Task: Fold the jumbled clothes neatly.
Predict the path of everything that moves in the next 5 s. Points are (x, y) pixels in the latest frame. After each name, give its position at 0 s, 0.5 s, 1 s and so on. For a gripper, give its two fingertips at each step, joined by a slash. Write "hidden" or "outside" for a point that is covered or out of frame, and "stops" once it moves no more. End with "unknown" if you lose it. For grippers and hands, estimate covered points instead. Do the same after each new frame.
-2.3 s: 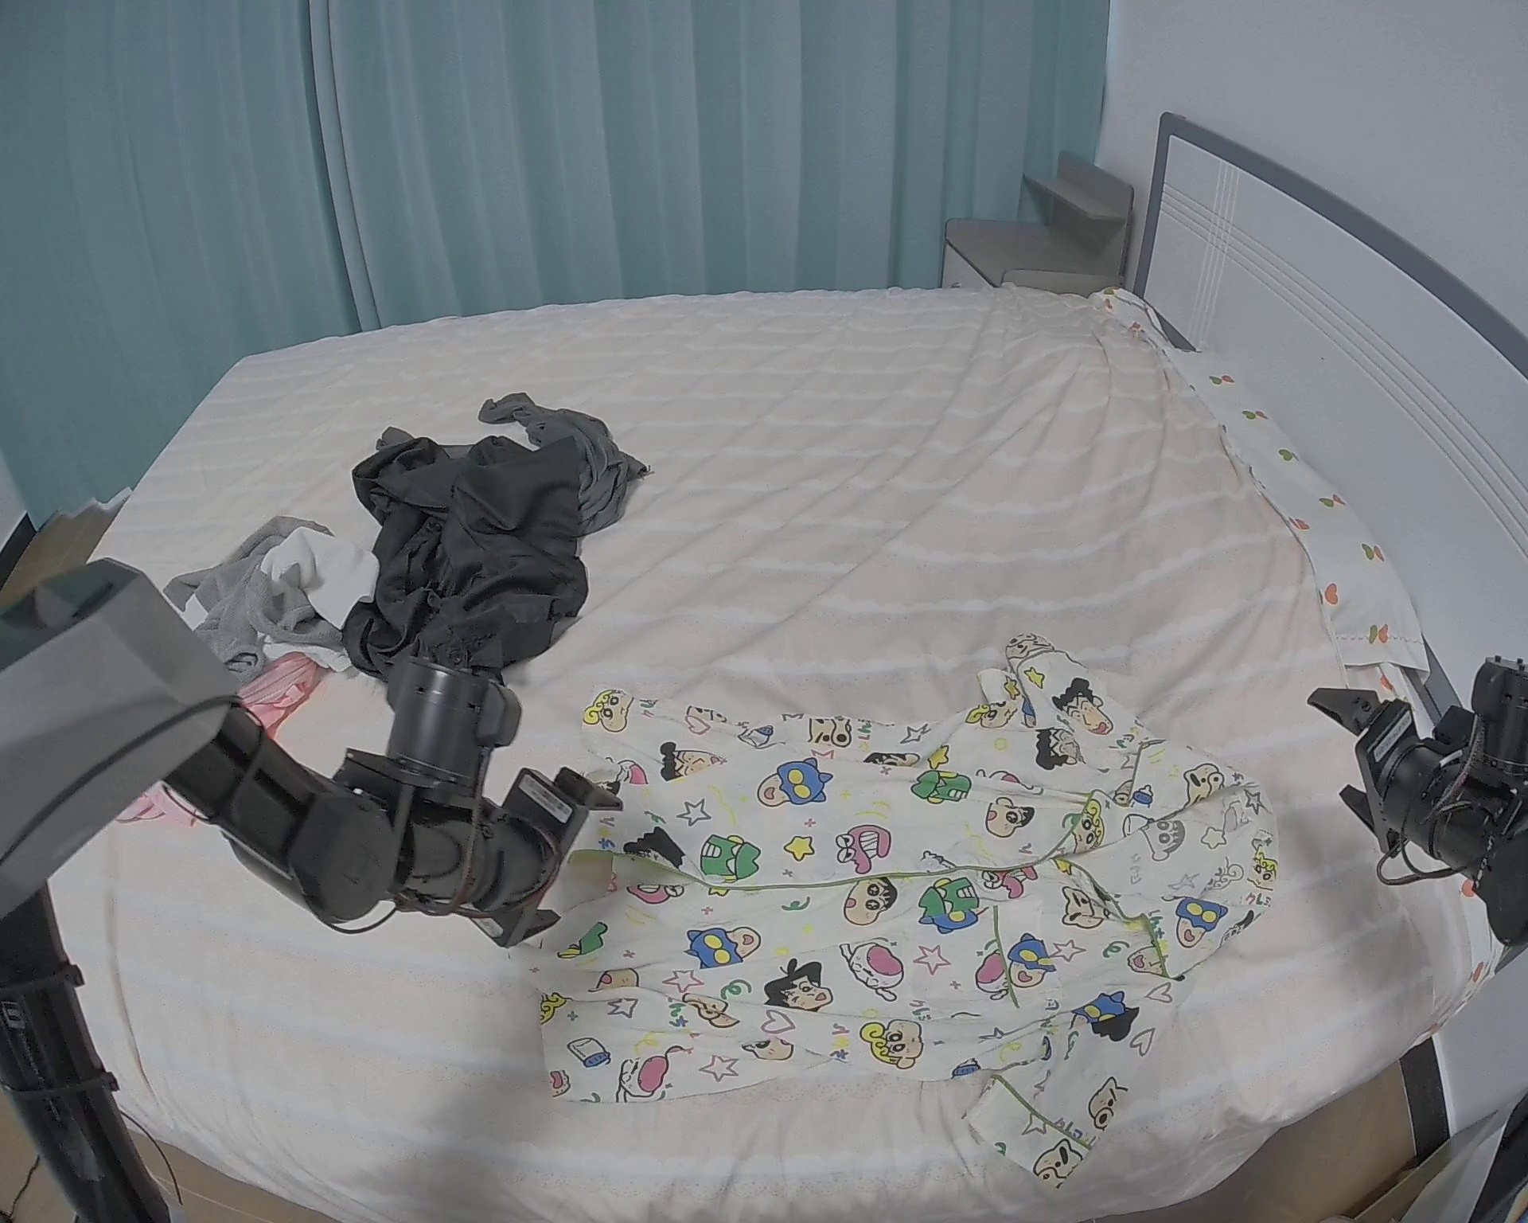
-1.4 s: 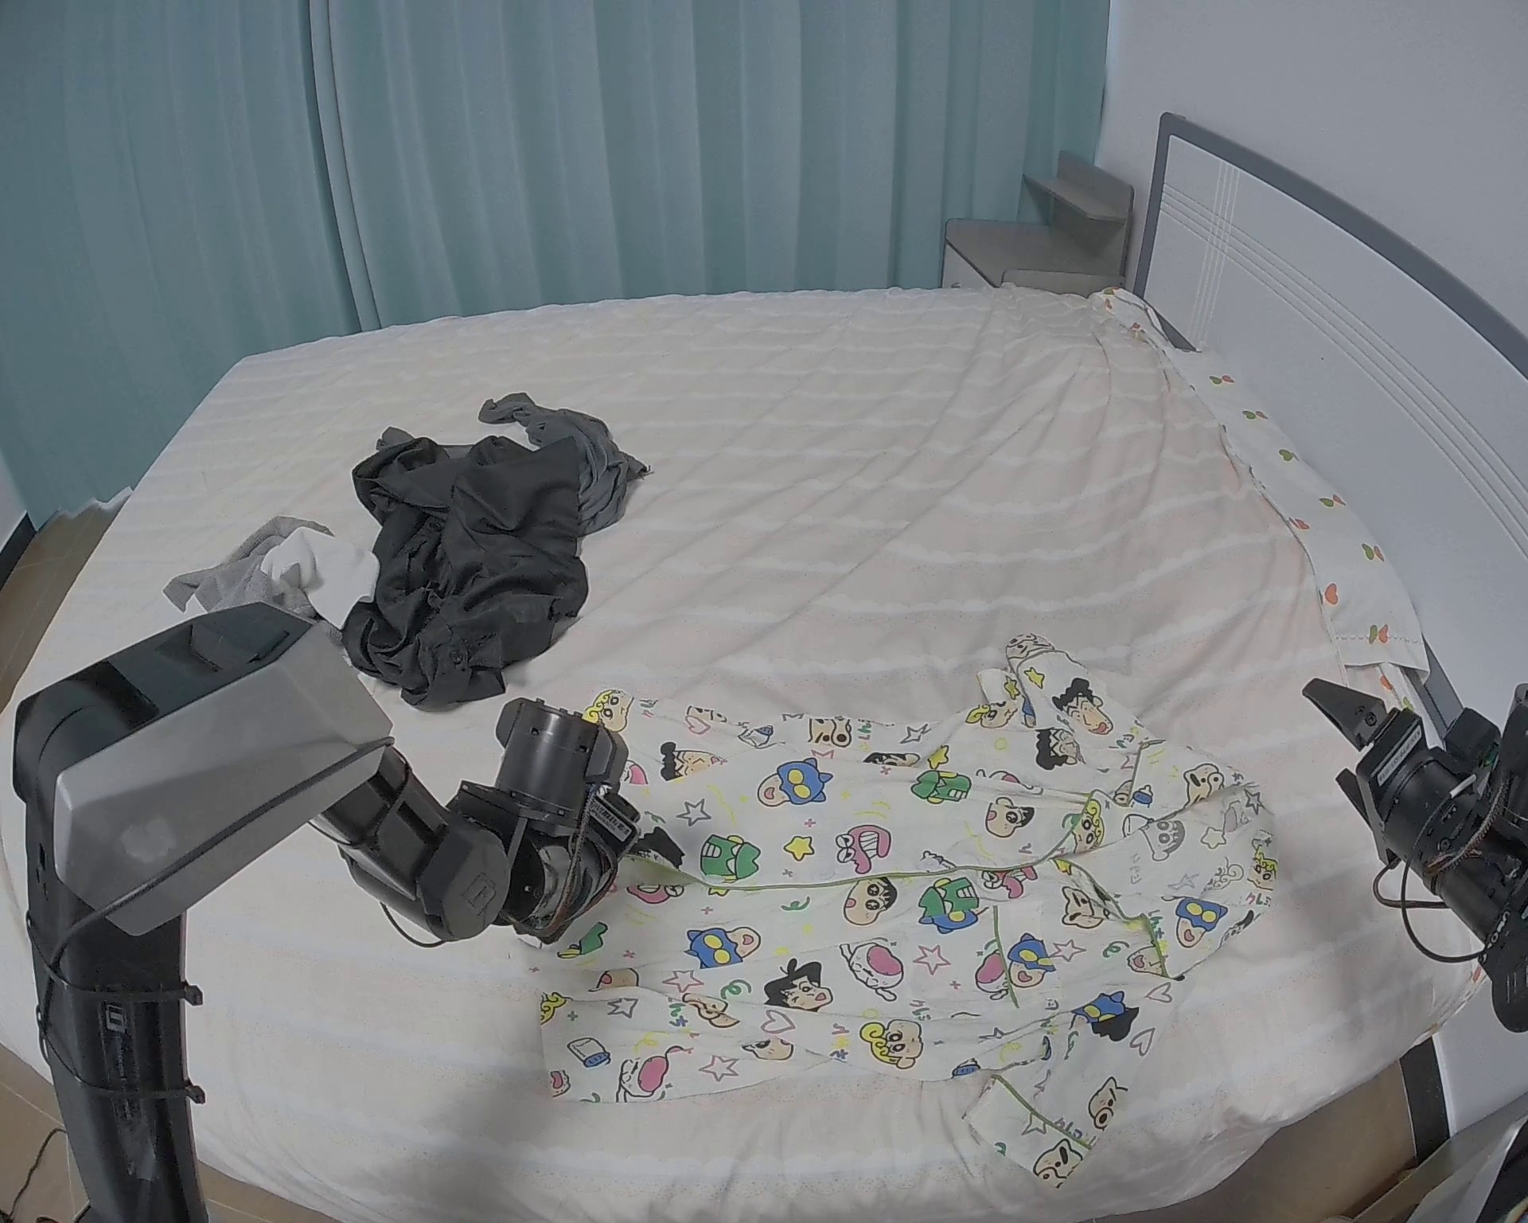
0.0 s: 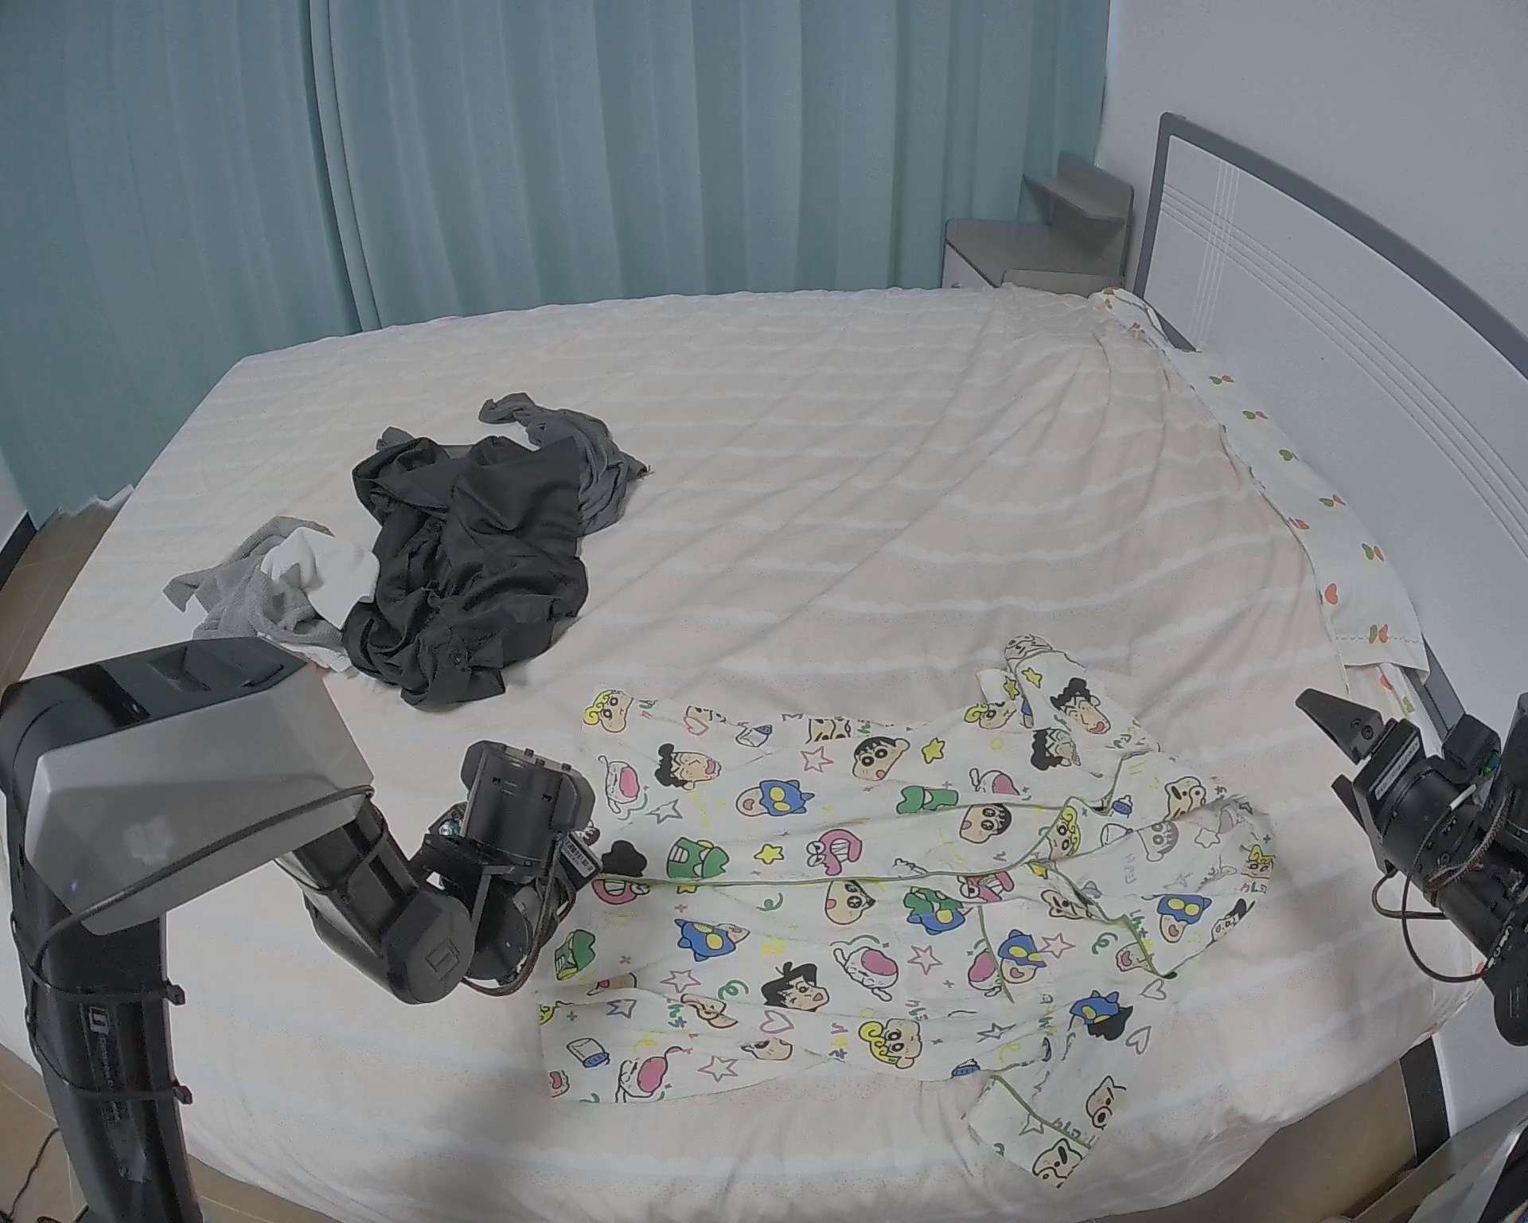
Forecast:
robot's left gripper: (531, 873)/(551, 855) (496, 863)/(574, 780) (488, 750)/(578, 681) (543, 737)/(633, 689) (565, 728)/(652, 686) (614, 727)/(626, 721) (593, 662)/(597, 660) (558, 615)/(561, 613) (522, 657)/(573, 627) (475, 716)/(558, 660) (469, 828)/(558, 761)
robot's right gripper: (1307, 690)/(1340, 772) (1262, 638)/(1308, 712) (1179, 630)/(1242, 690) (1204, 712)/(1264, 763) (1233, 737)/(1285, 774) (1243, 740)/(1291, 775) (1238, 749)/(1287, 782) (1237, 752)/(1286, 784) (1238, 752)/(1286, 785) (1245, 751)/(1292, 783) (1237, 767)/(1284, 795)

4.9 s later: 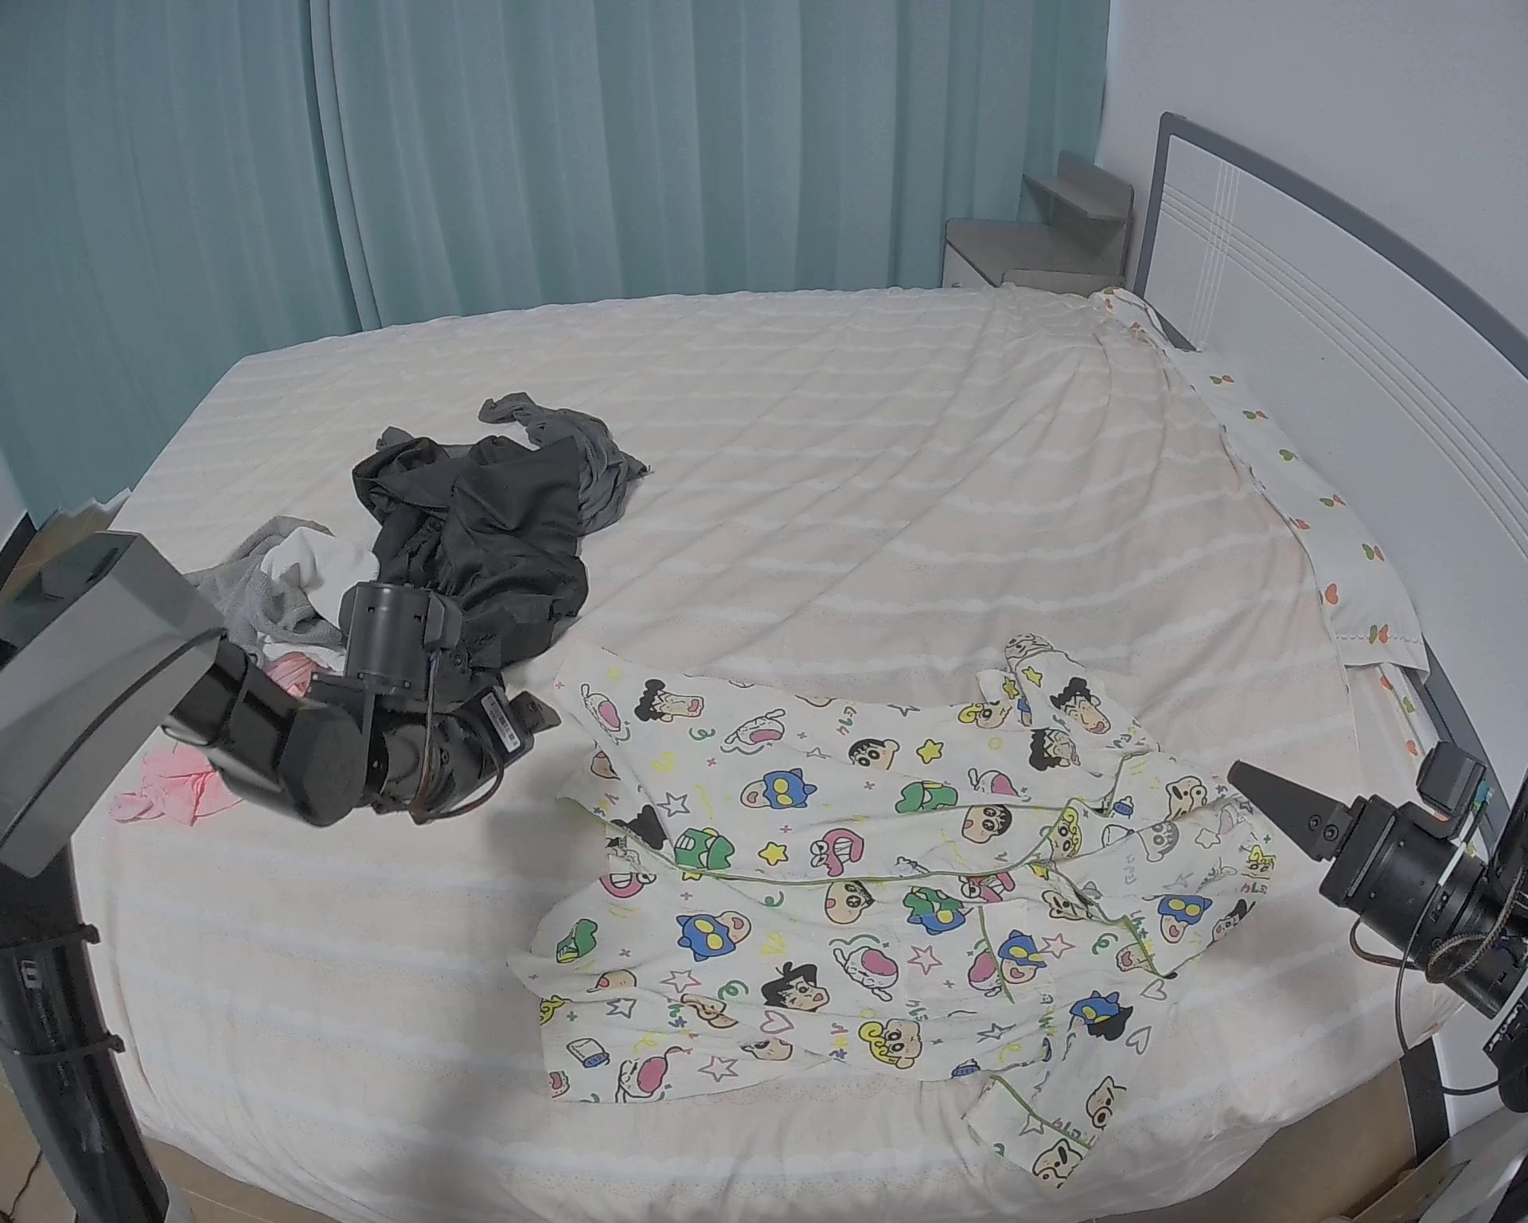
white cartoon-print pajama shirt: (886, 877) (886, 877) (885, 853) (879, 795) (879, 791) (879, 791) (874, 793) stops
robot's left gripper: (462, 793)/(548, 728) (510, 930)/(602, 863) (538, 1021)/(634, 969) (549, 1020)/(638, 961) (556, 994)/(639, 932) (595, 965)/(604, 958) (555, 981)/(559, 978) (525, 980)/(529, 977) stops
robot's right gripper: (1241, 760)/(1288, 789) (1217, 803)/(1268, 822) (1190, 829)/(1248, 845) (1188, 831)/(1247, 847) (1191, 826)/(1249, 843) (1196, 821)/(1253, 837) (1185, 839)/(1244, 860) (1108, 922)/(1177, 942) (1031, 991)/(1106, 1003) (993, 1002)/(1073, 1010) (1051, 1004)/(1055, 1004)

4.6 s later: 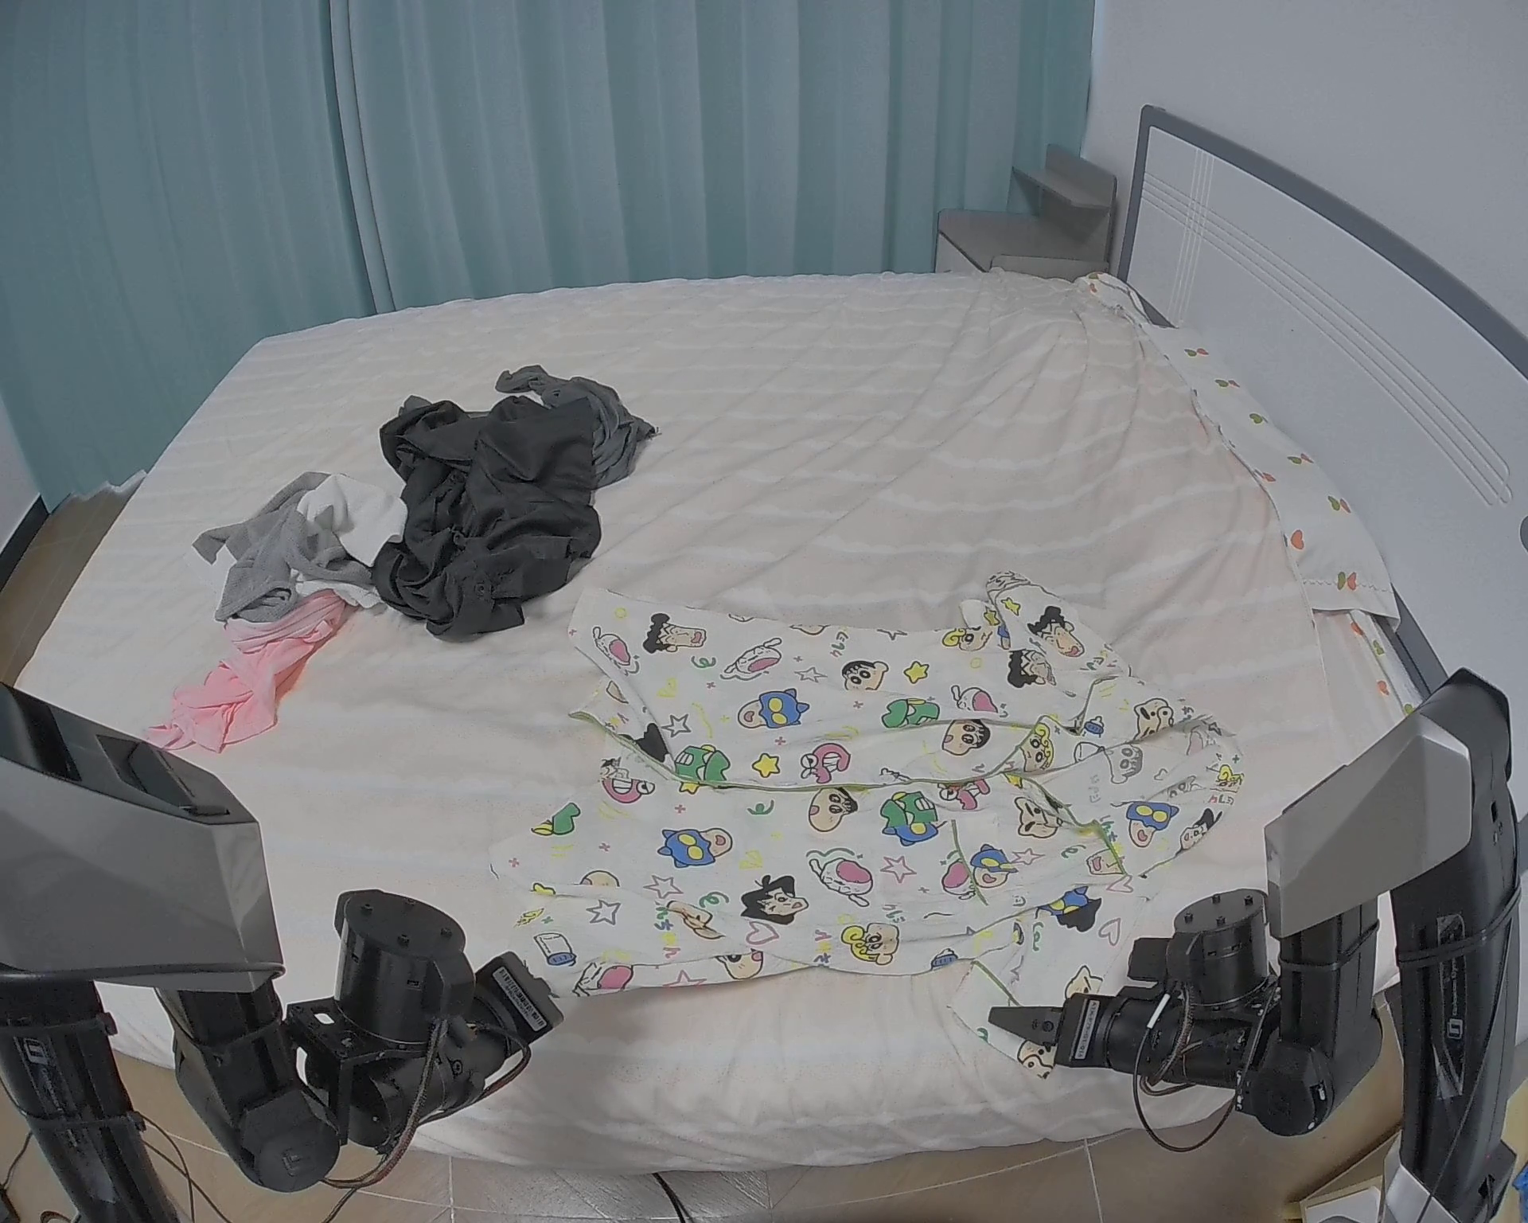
white cartoon-print pajama shirt: (867, 800) (869, 800) (869, 811) (869, 825) (869, 837) (869, 843) (867, 843) (868, 856) (872, 919) (876, 963) (876, 977)
robot's left gripper: (537, 985)/(541, 982) (535, 983)/(539, 980) (533, 981)/(537, 978) (526, 1027)/(530, 1024) (520, 1054)/(523, 1051) (526, 1071)/(530, 1069) (481, 1088)/(575, 1046) (480, 1021)/(570, 971) (491, 1002)/(587, 957) (491, 929)/(591, 884) (486, 928)/(584, 879)
robot's right gripper: (997, 1005)/(1066, 1011) (1062, 1003)/(1066, 1003) (1117, 980)/(1120, 981) (1146, 1031)/(1150, 1032) (1154, 1059)/(1158, 1059) (1155, 1068)/(1160, 1068) (1122, 1060)/(1201, 1066) (1151, 1015)/(1225, 1033) (1166, 957)/(1236, 976) (1142, 788)/(1220, 820) (1115, 793)/(1196, 826)

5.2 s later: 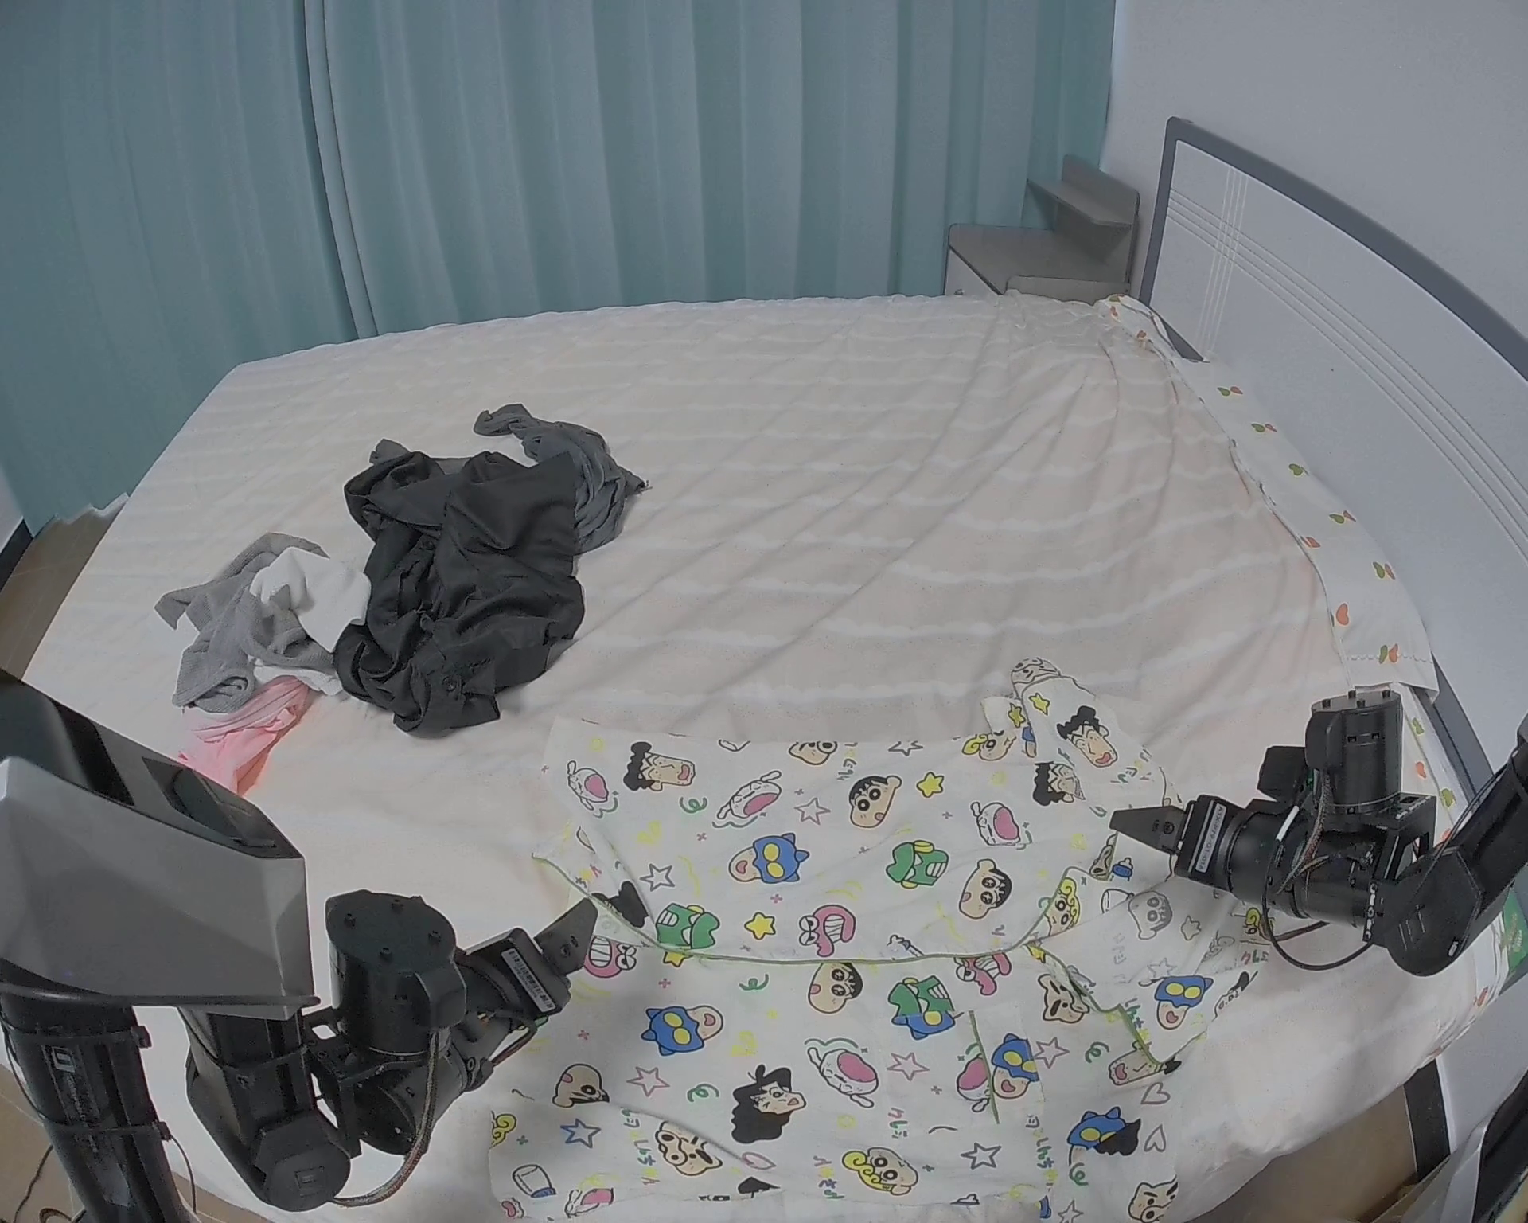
white cartoon-print pajama shirt: (876, 984) (879, 1015) stops
robot's left gripper: (477, 957)/(576, 912) (483, 1035)/(546, 961) (475, 1053)/(542, 985) (502, 1031)/(510, 1024) (481, 995)/(484, 993) (479, 959)/(485, 955) (445, 1004)/(523, 941) (484, 1020)/(548, 947) (504, 1021)/(560, 940) stops
robot's right gripper: (1116, 814)/(1197, 845) (1122, 854)/(1202, 880) (1124, 878)/(1205, 902) (1127, 884)/(1208, 907) (1130, 880)/(1210, 903) (1131, 878)/(1211, 901) (1123, 791)/(1201, 823) (1094, 659)/(1176, 701) (1063, 687)/(1146, 711) (1035, 708)/(1108, 726) (1087, 697)/(1091, 698)

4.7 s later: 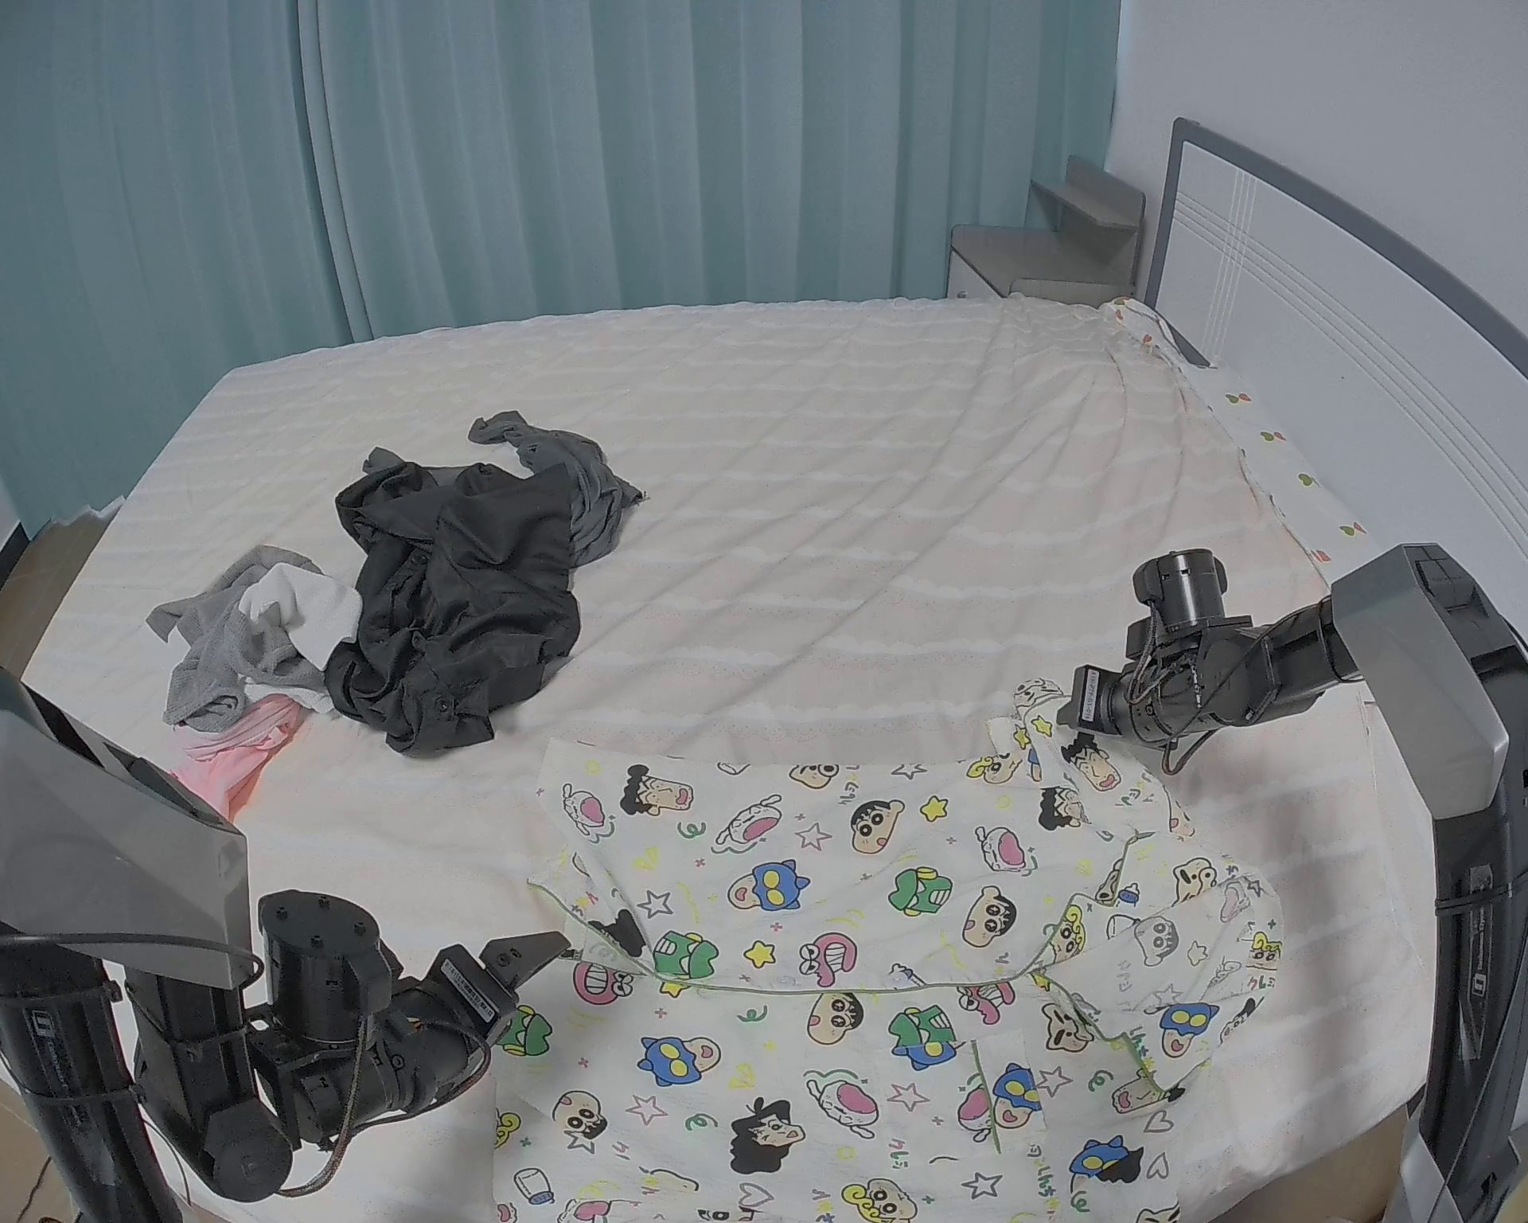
white cartoon-print pajama shirt: (876, 1013) (880, 1004) (883, 999) (883, 1001) (883, 991) (879, 930) (868, 843) (865, 819) stops
robot's left gripper: (503, 1021)/(558, 941) (499, 1023)/(556, 942) (500, 1024)/(557, 944) (500, 1023)/(557, 943) (514, 1012)/(571, 932) (522, 1015)/(580, 935) (518, 1018)/(577, 938) (515, 1023)/(576, 944) (515, 1027)/(576, 950) (513, 1028)/(575, 951) (516, 1047)/(594, 985)
robot's right gripper: (1068, 709)/(1084, 713) (1102, 667)/(1105, 668) (1145, 658)/(1148, 660) (1128, 669)/(1188, 702) (1164, 730)/(1238, 778) (1187, 887)/(1258, 920) (1163, 941)/(1235, 961) (1114, 984)/(1187, 988) (1052, 1017)/(1131, 1012) (1049, 1030)/(1094, 1029) (1065, 1001)/(1068, 1001)

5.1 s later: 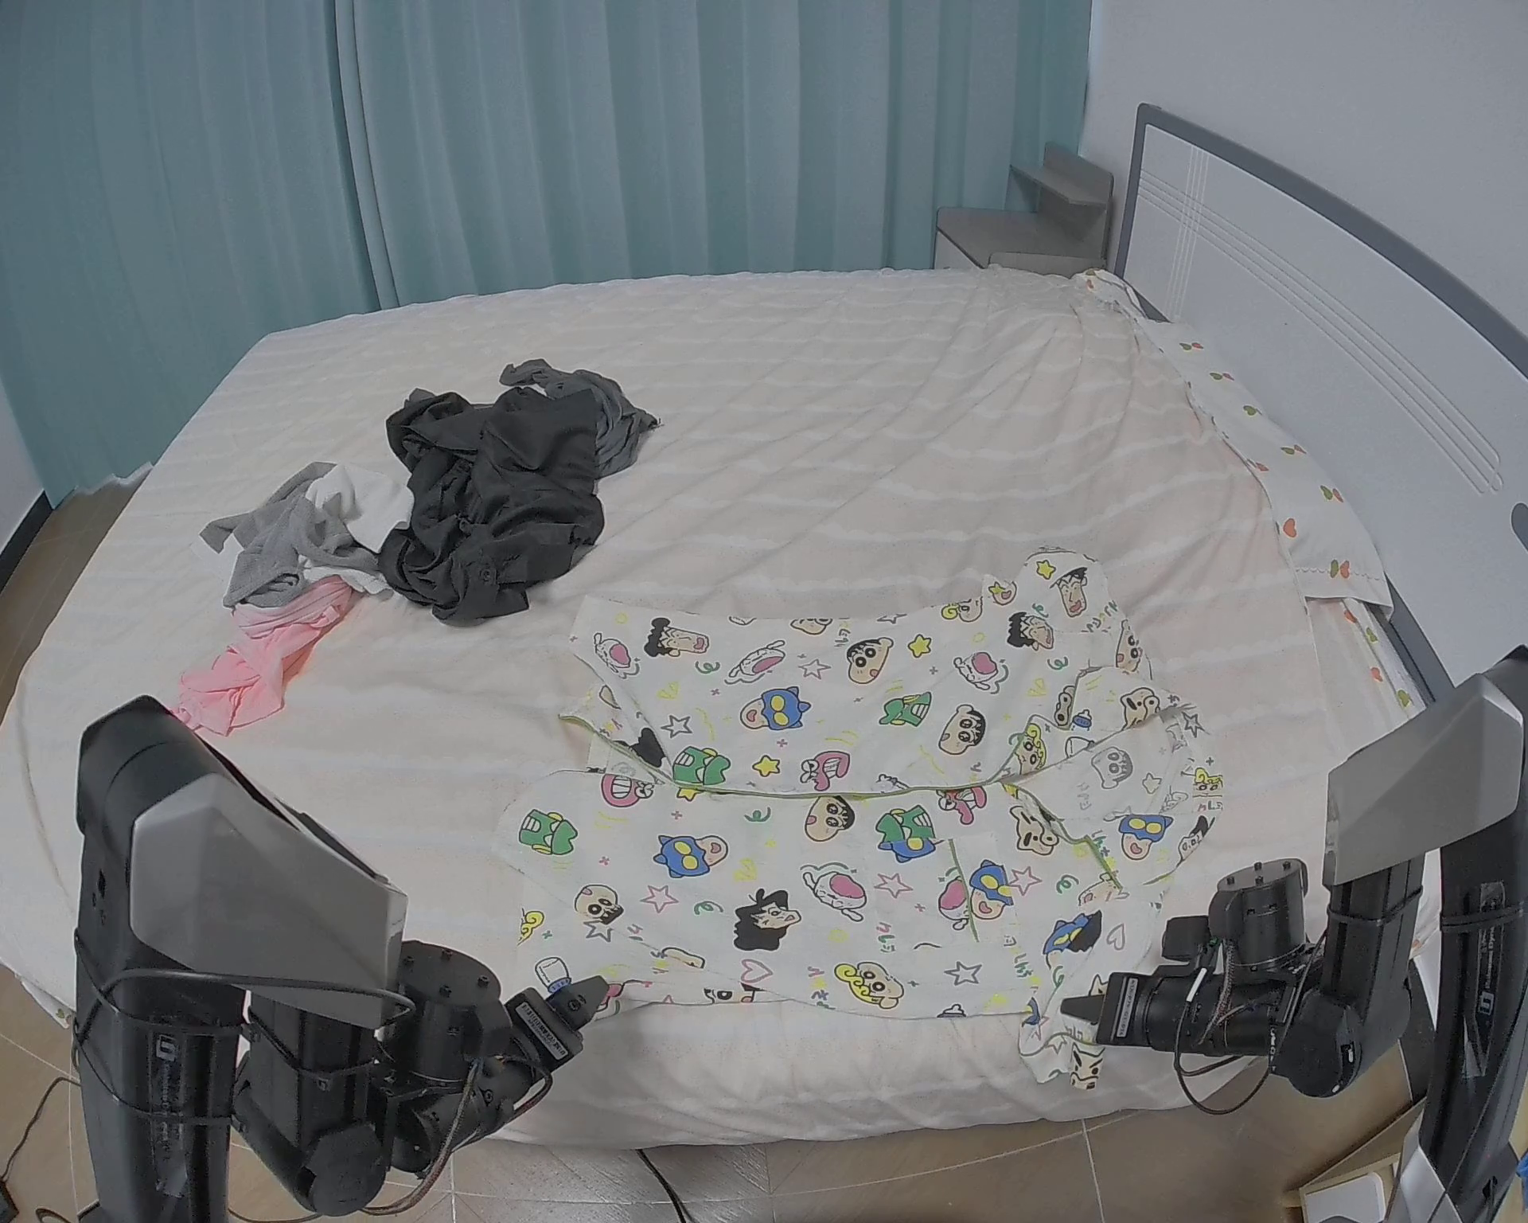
white cartoon-print pajama shirt: (864, 812) (864, 812) (863, 813) (856, 824) (851, 839) (851, 857) (852, 872) (854, 860) (860, 829) (867, 793) (868, 786)
robot's left gripper: (520, 1042)/(599, 982) (530, 1017)/(607, 959) (556, 1000)/(560, 997) (528, 1020)/(532, 1017) (523, 1049)/(527, 1047) (527, 1076)/(532, 1074) (531, 1108)/(536, 1106) (551, 1005)/(555, 1003) (558, 898)/(562, 894) (559, 823)/(562, 819) (544, 814)/(560, 792)
robot's right gripper: (1064, 991)/(1067, 991) (1068, 1022)/(1072, 1022) (1071, 1027)/(1074, 1027) (1084, 1040)/(1087, 1041) (1078, 1045)/(1082, 1045) (1099, 1094)/(1102, 1094) (1113, 1110)/(1117, 1110) (1107, 1022)/(1110, 1022) (1118, 900)/(1121, 901) (1114, 821)/(1116, 823) (1107, 787)/(1110, 788)

